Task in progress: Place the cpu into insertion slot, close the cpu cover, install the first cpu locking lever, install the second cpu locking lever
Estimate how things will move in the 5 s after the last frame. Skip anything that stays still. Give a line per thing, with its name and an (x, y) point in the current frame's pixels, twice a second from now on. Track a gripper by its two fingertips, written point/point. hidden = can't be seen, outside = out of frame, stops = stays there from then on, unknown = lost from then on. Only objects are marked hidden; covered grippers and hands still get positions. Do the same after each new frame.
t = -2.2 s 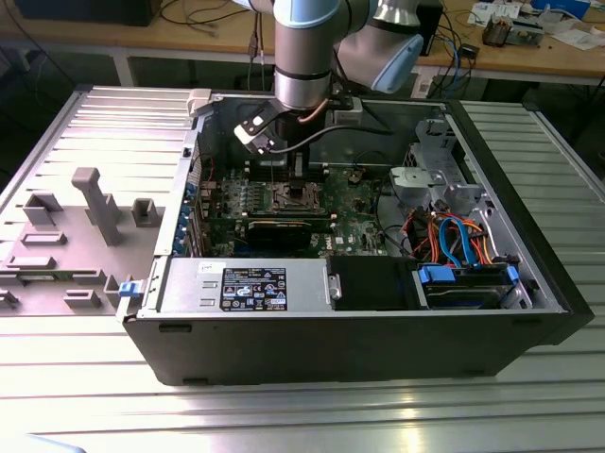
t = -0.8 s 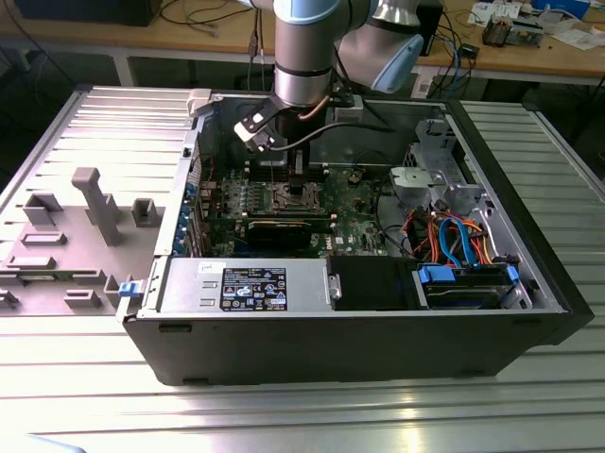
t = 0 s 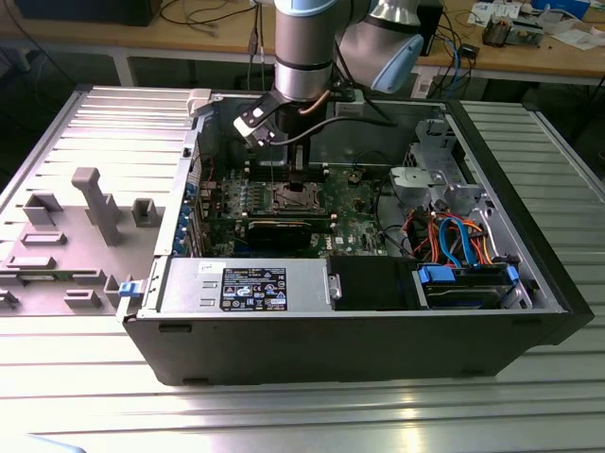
gripper: (296, 190)/(296, 190) (296, 189)/(296, 189) (296, 187)/(296, 187) (296, 186)/(296, 186) (296, 185)/(296, 185) (296, 184)/(296, 183) (296, 181)/(296, 181) (296, 179)/(296, 179) stops

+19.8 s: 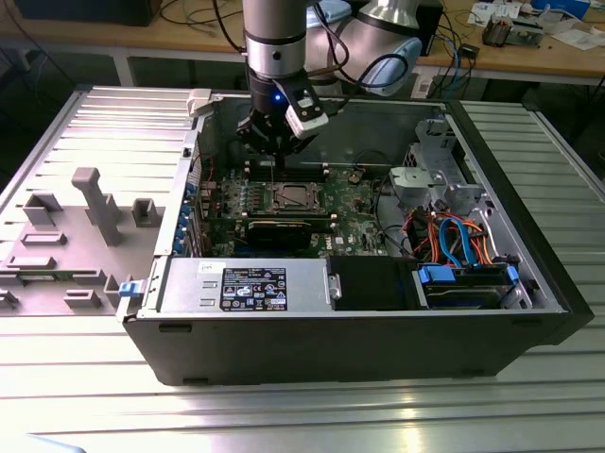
metal cpu locking lever: (272, 171) (272, 171) (272, 171) (272, 171) (272, 171) (282, 172) (288, 173) stops
gripper: (280, 171)/(279, 171) (268, 171)/(267, 171) (264, 169)/(263, 169) (264, 165)/(263, 165) (267, 164)/(266, 164) (269, 163)/(269, 163) stops

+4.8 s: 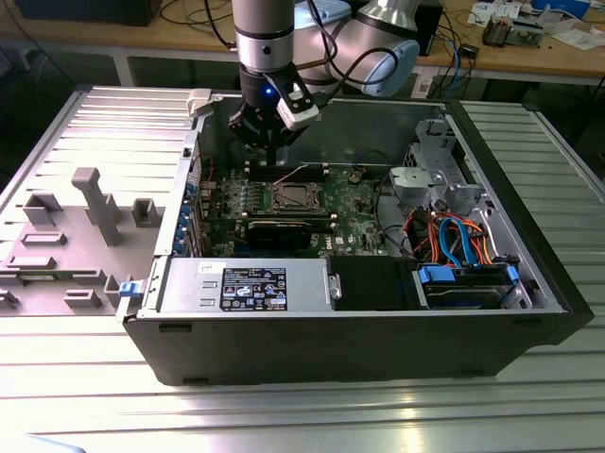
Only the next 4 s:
gripper: (272, 164)/(271, 164) (272, 164)/(271, 164) (272, 164)/(271, 164) (272, 165)/(272, 165) (279, 165)/(279, 165) (283, 166)/(283, 166) stops

